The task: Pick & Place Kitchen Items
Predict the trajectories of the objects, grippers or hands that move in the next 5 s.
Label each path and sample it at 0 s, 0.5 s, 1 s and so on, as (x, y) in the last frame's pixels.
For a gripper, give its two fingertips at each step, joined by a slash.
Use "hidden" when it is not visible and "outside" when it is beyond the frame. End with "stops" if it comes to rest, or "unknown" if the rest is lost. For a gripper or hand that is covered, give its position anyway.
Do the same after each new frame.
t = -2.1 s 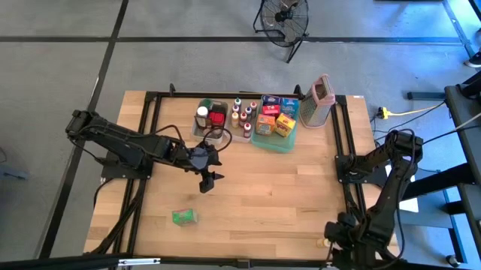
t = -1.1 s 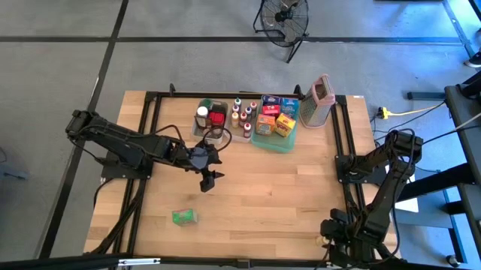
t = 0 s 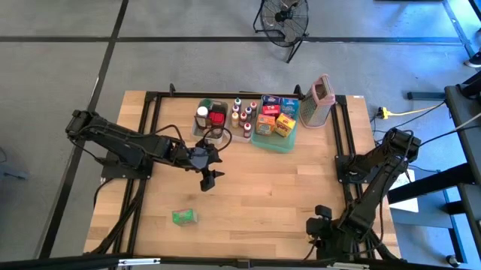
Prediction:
robot's left gripper: (222, 162)/(224, 174) (217, 180)/(217, 192) (205, 192)/(202, 206) (192, 170)/(192, 184) (191, 158)/(192, 171) stops
robot's right gripper: (310, 242)/(310, 234) (291, 225)/(291, 216) (255, 184)/(254, 175) (242, 143)/(240, 135) (239, 132)/(236, 125) (237, 130)/(235, 124) (236, 130)/(234, 124) (236, 133)/(234, 127) (236, 134)/(235, 128) (237, 135)/(235, 128) (233, 132)/(232, 122)

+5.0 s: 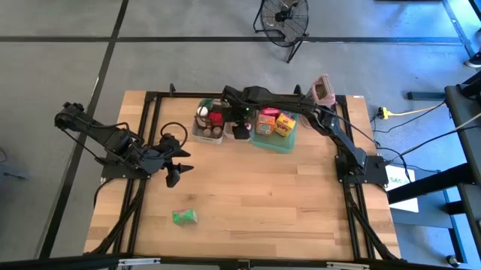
robot's left gripper: (191, 156)/(194, 167) (190, 160)/(192, 171) (178, 176)/(177, 188) (173, 179)/(172, 191) (171, 183)/(169, 195) (173, 190)/(171, 203) (167, 210)/(164, 224) (170, 206)/(169, 219) (168, 207)/(167, 220) stops
robot's right gripper: (233, 132)/(232, 122) (232, 129)/(230, 118) (243, 162)/(239, 150) (246, 192)/(240, 180) (232, 196)/(224, 183) (227, 196)/(218, 182) (222, 199)/(215, 185) (225, 207)/(217, 194) (223, 207)/(216, 193) stops

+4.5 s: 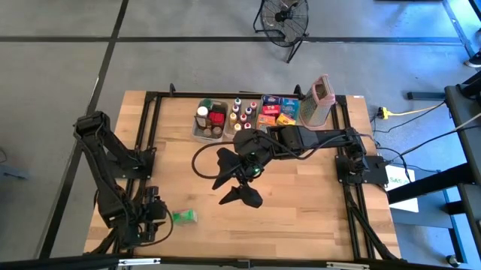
robot's left gripper: (166, 208)/(165, 221) (167, 207)/(166, 223) (160, 206)/(159, 225) (159, 209)/(159, 229) (167, 205)/(166, 225) (174, 204)/(173, 224) (180, 207)/(179, 227) (183, 205)/(181, 224) (183, 205)/(182, 223) (183, 207)/(182, 220) (180, 209)/(179, 215)

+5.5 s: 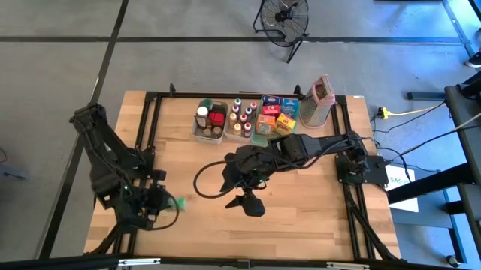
green box: (174, 205) (187, 187) (197, 188) (202, 186) (204, 183) (204, 182) (203, 182) (207, 182) (233, 175) (277, 152) (285, 145)
robot's left gripper: (174, 200)/(173, 206) (185, 183)/(183, 190) (192, 183)/(191, 191) (198, 180)/(197, 188) (200, 177)/(200, 185) (201, 176)/(200, 184) (202, 174)/(202, 182) (205, 172)/(204, 185) (193, 171)/(191, 186) (194, 162)/(193, 177) (193, 137)/(193, 150)
robot's right gripper: (226, 208)/(221, 192) (219, 195)/(218, 180) (213, 200)/(212, 179) (205, 198)/(204, 177) (203, 196)/(201, 176) (203, 191)/(202, 177) (203, 188)/(202, 179) (204, 189)/(203, 181) (227, 182)/(227, 174) (285, 152)/(287, 144) (339, 110)/(340, 102)

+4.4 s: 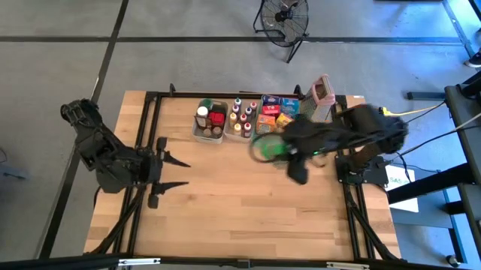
green box: (276, 153) (284, 146) (291, 140) (299, 133) (287, 129) (284, 128) (283, 130) (283, 134) stops
robot's left gripper: (192, 168)/(190, 182) (194, 143)/(194, 156) (188, 128)/(189, 140) (187, 123)/(189, 134) (190, 126)/(192, 137) (190, 131)/(193, 141) (190, 129)/(193, 140) (190, 129)/(193, 139) (191, 129)/(193, 139) (191, 129)/(193, 139) (185, 131)/(188, 141)
robot's right gripper: (273, 159)/(275, 151) (328, 120)/(329, 112) (345, 104)/(349, 97) (296, 135)/(299, 130) (283, 131)/(287, 127) (279, 131)/(282, 126) (280, 128)/(283, 124) (276, 134)/(281, 128) (273, 133)/(279, 126) (274, 131)/(278, 123) (293, 120)/(297, 113)

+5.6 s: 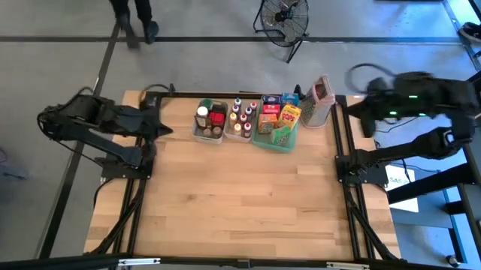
robot's left gripper: (174, 132)/(174, 132) (149, 109)/(149, 109) (160, 131)/(160, 131) (171, 146)/(171, 146) (182, 154)/(182, 154) (187, 161)/(187, 161) (190, 161)/(190, 161) (193, 163)/(193, 163) stops
robot's right gripper: (340, 112)/(340, 111) (375, 110)/(375, 110) (335, 130)/(335, 130) (321, 137)/(321, 137) (315, 140)/(315, 140) (312, 141)/(312, 141) (309, 144)/(309, 144) (306, 143)/(306, 143) (301, 147)/(301, 147) (298, 152)/(298, 151) (298, 151)/(298, 151)

